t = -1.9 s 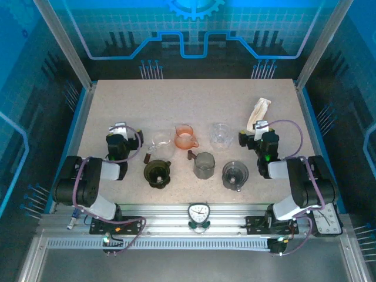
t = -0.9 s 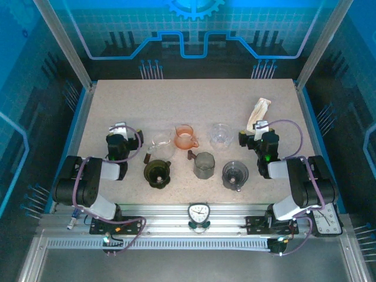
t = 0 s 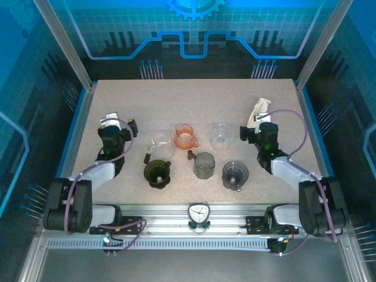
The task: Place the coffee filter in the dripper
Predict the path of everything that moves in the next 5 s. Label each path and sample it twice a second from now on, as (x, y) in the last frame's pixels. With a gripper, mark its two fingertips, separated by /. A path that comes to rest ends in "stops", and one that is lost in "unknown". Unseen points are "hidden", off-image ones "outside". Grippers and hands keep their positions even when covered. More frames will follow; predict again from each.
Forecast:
gray pitcher with wooden handle: (203, 165) (203, 165) (203, 165) (203, 165) (198, 166) (194, 167) stops
smoky gray coffee dripper: (235, 175) (235, 175) (235, 175) (235, 175) (235, 175) (235, 175) (235, 175) (235, 175) (233, 173) (221, 167) (205, 160)
robot's left gripper: (108, 126)/(129, 121) (92, 128)/(101, 109) (118, 125)/(126, 109) (139, 147)/(152, 136) (143, 152)/(154, 142) (146, 155)/(158, 146) (149, 158)/(164, 151) (148, 159)/(163, 152) stops
robot's right gripper: (246, 126)/(267, 125) (257, 119)/(279, 125) (240, 127)/(261, 131) (204, 154)/(223, 149) (193, 161)/(210, 156) (187, 157)/(206, 153) (228, 161)/(245, 161) (243, 171)/(253, 173) (243, 171)/(244, 171) (238, 156)/(239, 156) (209, 148)/(210, 148)

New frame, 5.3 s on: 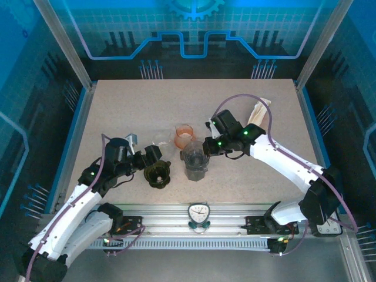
robot's right gripper: (205, 150)/(206, 150) (203, 150)/(204, 149) (202, 153)/(207, 152) (201, 150)/(214, 149) (235, 127)/(247, 130) (256, 114)/(269, 119) (276, 117)/(281, 122) (275, 123)/(277, 127) (268, 117)/(269, 120) (261, 113)/(263, 115) (268, 109)/(271, 114)

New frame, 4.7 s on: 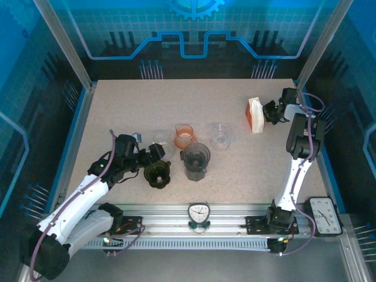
robot's right gripper: (260, 112)/(262, 116) (274, 99)/(279, 105) (250, 100)/(256, 102) (250, 105)/(255, 106) (251, 108)/(254, 109) (251, 109)/(254, 109) (252, 109)/(255, 110) (252, 111)/(252, 111) (252, 111)/(252, 111) (254, 106)/(254, 106) (252, 104)/(252, 104)

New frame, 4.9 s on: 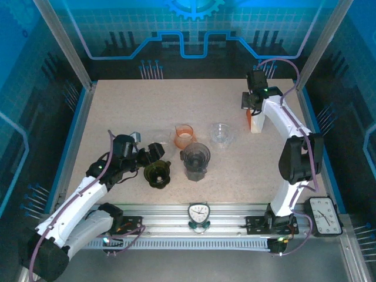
white paper coffee filter: (256, 115) (248, 118) (241, 121) (219, 132) (207, 150) (206, 152) (200, 153) (197, 154) stops
robot's left gripper: (147, 159)/(162, 150) (146, 158)/(162, 150) (146, 156)/(162, 148) (148, 155)/(163, 147) (152, 154)/(166, 148) (153, 155)/(167, 148) (154, 155)/(168, 148) (156, 155)/(169, 148) (173, 155)/(185, 153) (176, 156)/(184, 156) (176, 156)/(183, 156)
robot's right gripper: (252, 103)/(252, 103) (249, 104)/(250, 104) (238, 111)/(239, 111) (218, 130)/(218, 129) (204, 145)/(204, 145) (196, 150)/(196, 150) (191, 155)/(192, 155) (188, 159)/(195, 153) (200, 156)/(213, 148) (206, 149)/(212, 146) (205, 149)/(208, 147)

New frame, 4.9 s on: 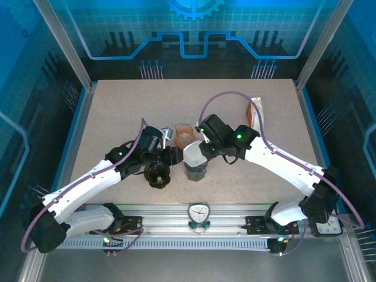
robot's right gripper: (205, 149)/(208, 147) (203, 150)/(208, 147) (208, 146)/(212, 144) (210, 151)/(212, 149) (209, 153)/(211, 152) (209, 153)/(211, 152) (207, 154)/(213, 150) (195, 152)/(208, 144) (196, 156)/(209, 149) stops

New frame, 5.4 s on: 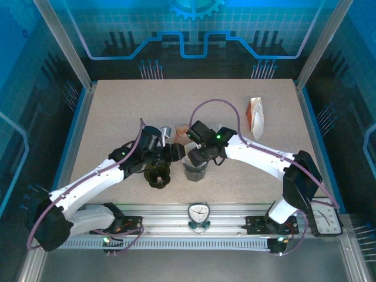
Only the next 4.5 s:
robot's left gripper: (176, 154)/(185, 152) (179, 153)/(183, 152) (179, 153)/(183, 152) (179, 153)/(183, 152) (178, 153)/(184, 151) (172, 149)/(181, 147) (149, 141)/(158, 136) (150, 137)/(156, 135) (150, 141)/(154, 139) (151, 141)/(152, 141)
robot's right gripper: (196, 159)/(208, 151) (196, 159)/(208, 151) (196, 156)/(209, 148) (206, 153)/(220, 147) (208, 153)/(223, 147) (210, 148)/(227, 142) (219, 157)/(235, 152) (225, 164)/(240, 159) (228, 169)/(244, 167) (216, 175)/(229, 175)

